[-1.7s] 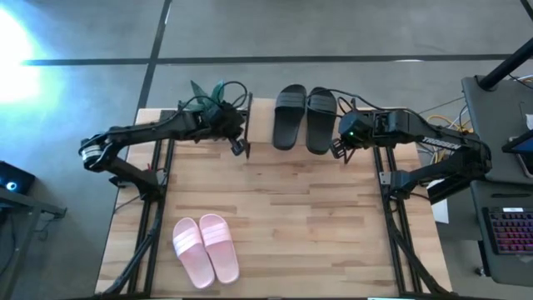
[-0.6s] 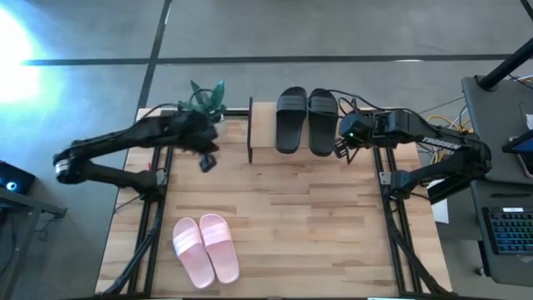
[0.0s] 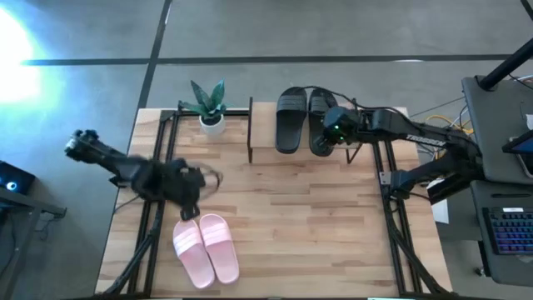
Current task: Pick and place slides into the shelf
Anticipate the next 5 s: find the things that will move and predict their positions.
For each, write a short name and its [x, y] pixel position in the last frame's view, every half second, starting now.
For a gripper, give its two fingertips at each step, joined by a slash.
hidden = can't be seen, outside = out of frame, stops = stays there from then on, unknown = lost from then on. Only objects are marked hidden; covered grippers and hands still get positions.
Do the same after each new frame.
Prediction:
pink slide: [193, 253] [193, 253] [193, 253] [193, 253] [193, 253] [193, 251] [190, 247] [187, 244] [213, 226] [240, 211] [260, 205]
robot's left gripper: [199, 193]/[199, 193] [194, 235]/[194, 235] [183, 261]/[183, 261] [187, 259]/[187, 259] [184, 249]/[189, 255] [185, 240]/[191, 247] [181, 229]/[188, 235] [182, 230]/[182, 230] [206, 219]/[206, 219] [263, 193]/[263, 193] [285, 181]/[285, 181]
robot's right gripper: [322, 133]/[322, 133] [316, 140]/[316, 140] [314, 144]/[314, 144] [322, 159]/[324, 155] [321, 166]/[328, 155] [321, 166]/[328, 156] [321, 167]/[328, 156] [321, 166]/[328, 155] [322, 171]/[329, 160] [326, 179]/[332, 168] [333, 164]/[340, 154]

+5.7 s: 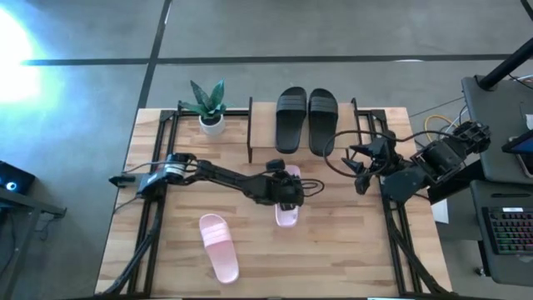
pink slide: [220, 248] [220, 248] [220, 248] [220, 248] [220, 248] [220, 248] [241, 251] [257, 254] stops
robot's left gripper: [289, 174]/[291, 179] [289, 174]/[292, 184] [247, 211]/[251, 222] [215, 247]/[220, 257] [198, 256]/[199, 257] [201, 241]/[201, 241] [231, 240]/[231, 240] [248, 230]/[248, 230] [243, 248]/[243, 248] [259, 264]/[259, 264] [265, 260]/[265, 260]
robot's right gripper: [343, 158]/[350, 148] [344, 158]/[351, 148] [344, 158]/[351, 148] [343, 159]/[351, 148] [342, 161]/[349, 150] [334, 177]/[340, 166] [329, 181]/[336, 170] [324, 209]/[327, 199] [306, 230]/[310, 224] [285, 245]/[289, 239] [274, 252]/[278, 245]

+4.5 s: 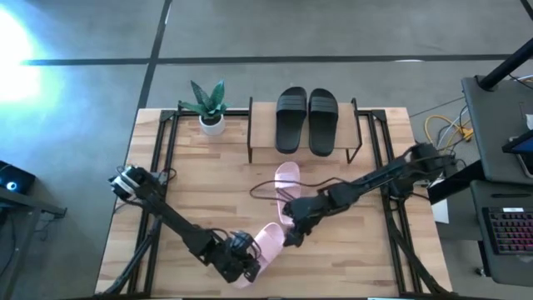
pink slide: [258, 254] [258, 254] [257, 254] [255, 254] [253, 256] [257, 251] [272, 235] [308, 215] [317, 209] stops
robot's left gripper: [259, 264]/[259, 264] [265, 260]/[265, 260] [264, 260]/[264, 260] [265, 255]/[265, 255] [266, 255]/[266, 255] [262, 263]/[262, 263] [253, 277]/[253, 277] [249, 268]/[249, 268] stops
robot's right gripper: [285, 245]/[289, 239] [274, 252]/[278, 245] [273, 252]/[277, 245] [270, 253]/[274, 245] [272, 250]/[273, 248] [271, 248]/[271, 248] [283, 231]/[283, 231] [333, 211]/[333, 211] [324, 185]/[324, 184] [322, 187]/[325, 180] [335, 219]/[335, 219]

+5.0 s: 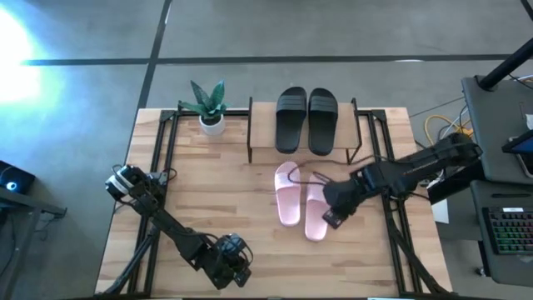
pink slide: [318, 208] [318, 208] [317, 205] [316, 202] [315, 200] [315, 198] [315, 189] [315, 184] [314, 182] stops
robot's left gripper: [251, 265]/[251, 265] [251, 264]/[251, 265] [251, 264]/[251, 264] [251, 264]/[251, 264] [251, 264]/[251, 264] [251, 264]/[251, 264] [251, 265]/[251, 265] [250, 266]/[251, 266] [250, 265]/[250, 265] [251, 264]/[251, 264] [256, 252]/[256, 252]
robot's right gripper: [335, 219]/[335, 219] [333, 224]/[333, 224] [328, 214]/[328, 214] [321, 200]/[321, 200] [322, 211]/[322, 211] [332, 231]/[332, 231] [320, 231]/[320, 231] [314, 212]/[314, 212] [304, 229]/[304, 229] [290, 225]/[290, 225] [287, 211]/[287, 211]

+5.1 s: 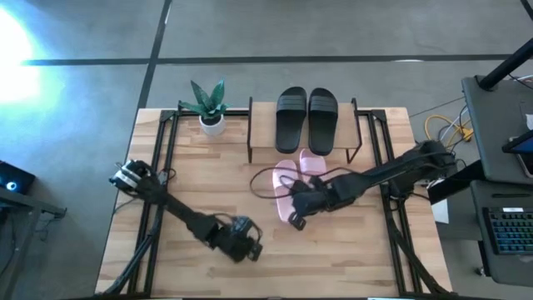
pink slide: [287, 192] [287, 192] [287, 192] [288, 191] [290, 191] [291, 191] [291, 191] [289, 180] [288, 164] stops
robot's left gripper: [258, 245]/[259, 245] [271, 198]/[271, 198] [273, 181]/[273, 181] [277, 184]/[278, 184] [281, 182]/[281, 182] [288, 223]/[288, 223] [302, 236]/[302, 236] [294, 214]/[294, 214] [286, 190]/[286, 190] [278, 198]/[278, 198] [267, 207]/[267, 207]
robot's right gripper: [292, 206]/[292, 206] [322, 194]/[322, 194] [326, 191]/[326, 191] [326, 190]/[326, 190] [326, 193]/[326, 193] [329, 199]/[329, 199] [330, 199]/[330, 199] [330, 196]/[330, 196] [331, 200]/[331, 200] [327, 214]/[327, 214] [322, 213]/[322, 213]

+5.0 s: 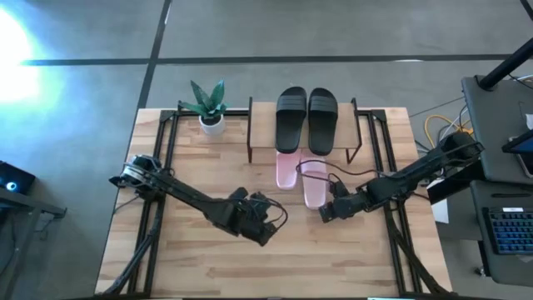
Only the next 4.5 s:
pink slide: [288, 160] [288, 160] [288, 160] [288, 160] [288, 160] [288, 159] [288, 152] [287, 141] stops
pink slide: [314, 179] [314, 177] [314, 163] [314, 147] stops
robot's left gripper: [267, 207]/[267, 207] [266, 207]/[266, 207] [265, 209]/[265, 209] [266, 209]/[266, 209] [275, 198]/[275, 198] [287, 196]/[287, 196] [293, 182]/[293, 182] [290, 166]/[291, 166] [312, 194]/[312, 194] [298, 167]/[298, 167]
robot's right gripper: [322, 213]/[322, 213] [320, 214]/[320, 214] [314, 191]/[314, 191] [314, 180]/[314, 180] [311, 199]/[311, 199] [336, 179]/[336, 179] [338, 178]/[338, 178] [338, 177]/[338, 177] [322, 196]/[322, 196] [338, 161]/[338, 161]

